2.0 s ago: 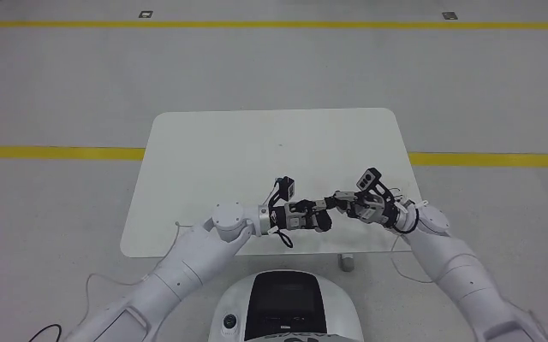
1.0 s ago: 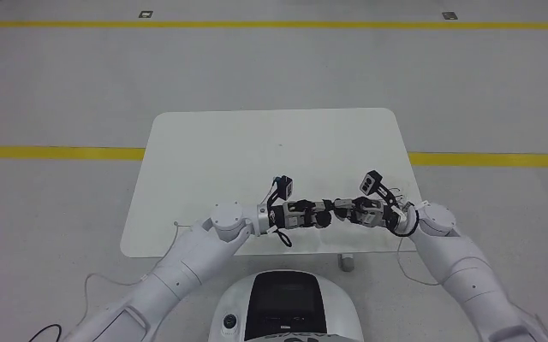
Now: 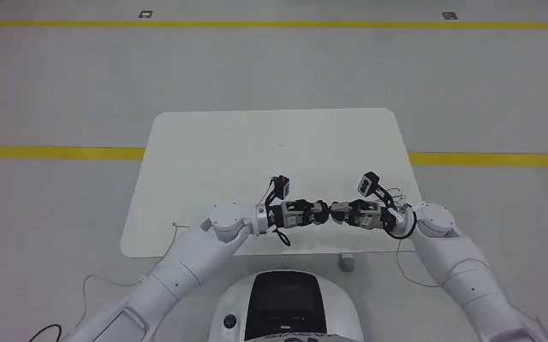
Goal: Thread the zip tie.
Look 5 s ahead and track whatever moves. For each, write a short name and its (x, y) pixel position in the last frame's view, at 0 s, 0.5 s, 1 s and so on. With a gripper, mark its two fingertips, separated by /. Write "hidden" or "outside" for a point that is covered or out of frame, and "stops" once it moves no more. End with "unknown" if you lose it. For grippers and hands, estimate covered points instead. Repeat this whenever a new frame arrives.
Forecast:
robot's right gripper: (329, 207)/(329, 208) (329, 208)/(329, 209) (329, 208)/(329, 209) (341, 192)/(330, 216) (352, 177)/(333, 212) (352, 177)/(333, 212) (352, 177)/(333, 212) (352, 177)/(333, 212) (352, 177)/(333, 212) (352, 175)/(334, 209) (359, 158)/(359, 195)

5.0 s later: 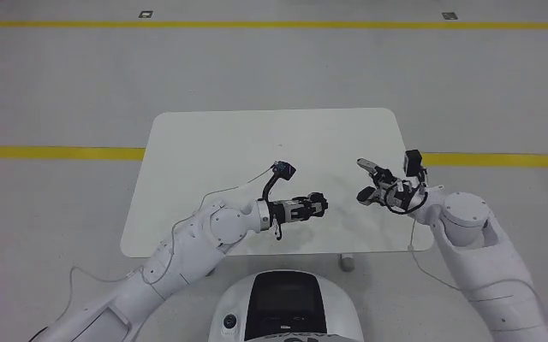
robot's right gripper: (359, 158)/(359, 195) (363, 156)/(369, 190) (373, 141)/(387, 172) (375, 143)/(409, 163) (372, 153)/(410, 170) (375, 168)/(418, 181) (369, 167)/(408, 184) (372, 172)/(412, 191) (373, 170)/(411, 194) (374, 170)/(411, 194) (384, 178)/(399, 189)

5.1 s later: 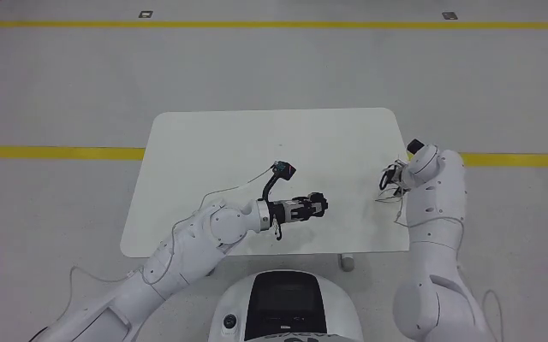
black zip tie: (390, 191) (390, 191) (390, 191) (390, 191) (389, 191) (389, 191) (390, 190) (393, 188) (390, 186) (388, 182) (379, 179)
robot's right gripper: (384, 179)/(398, 189) (384, 184)/(393, 191) (384, 186)/(392, 192) (384, 187)/(391, 192) (384, 186)/(391, 190) (384, 186)/(391, 190) (388, 188)/(389, 188) (392, 185)/(393, 186) (389, 182)/(390, 182) (389, 177)/(389, 177) (380, 172)/(380, 173)

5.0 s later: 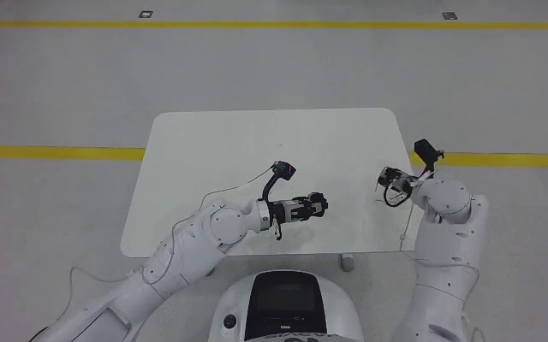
black zip tie: (379, 179) (363, 180) (356, 177) (355, 174) (359, 171) (367, 162) (363, 161) (356, 163) (355, 164) (349, 171) (345, 172)
small black cable tie mount: (324, 205) (324, 205) (324, 205) (324, 205) (328, 205) (336, 204) (336, 199) (333, 198) (330, 197) stops
robot's left gripper: (326, 203)/(326, 204) (326, 203)/(326, 204) (326, 203)/(326, 204) (326, 203)/(326, 204) (326, 203)/(326, 204) (339, 202)/(339, 202) (337, 196)/(337, 196) (335, 196)/(335, 196) (332, 195)/(332, 195) (328, 192)/(328, 192) (329, 190)/(330, 190)
robot's right gripper: (380, 172)/(380, 173) (358, 175)/(358, 175) (355, 176)/(355, 176) (356, 169)/(356, 169) (356, 171)/(356, 171) (374, 154)/(374, 155) (364, 156)/(364, 156) (358, 159)/(358, 159) (357, 160)/(357, 160) (350, 167)/(350, 167) (345, 168)/(346, 168)

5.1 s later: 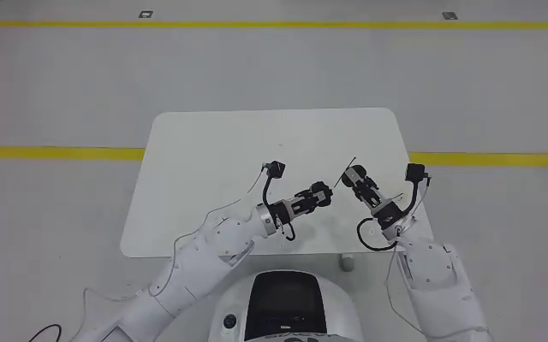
robot's right gripper: (345, 168)/(346, 168) (345, 168)/(346, 168) (345, 168)/(346, 168) (342, 167)/(342, 167) (343, 168)/(343, 168) (343, 169)/(343, 169) (341, 170)/(342, 170) (340, 171)/(340, 171) (337, 175)/(337, 175) (337, 173)/(337, 173) (340, 170)/(340, 170)

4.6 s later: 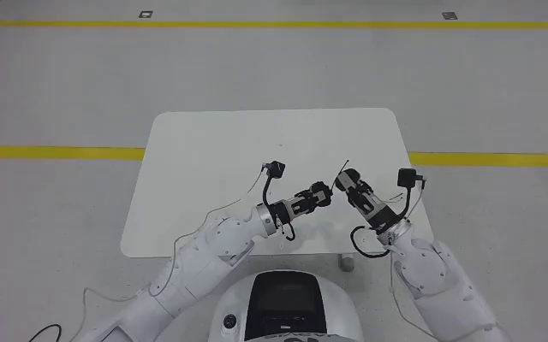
black zip tie: (339, 174) (341, 173) (340, 175) (339, 178) (338, 181) (337, 185) stops
small black cable tie mount: (329, 193) (329, 193) (326, 197) (323, 201) stops
robot's left gripper: (329, 190)/(330, 190) (329, 190)/(330, 190) (320, 193)/(320, 193) (323, 202)/(323, 202) stops
robot's right gripper: (338, 172)/(338, 172) (340, 170)/(340, 170) (350, 169)/(350, 169) (336, 181)/(336, 181) (338, 180)/(338, 179) (335, 185)/(335, 184) stops

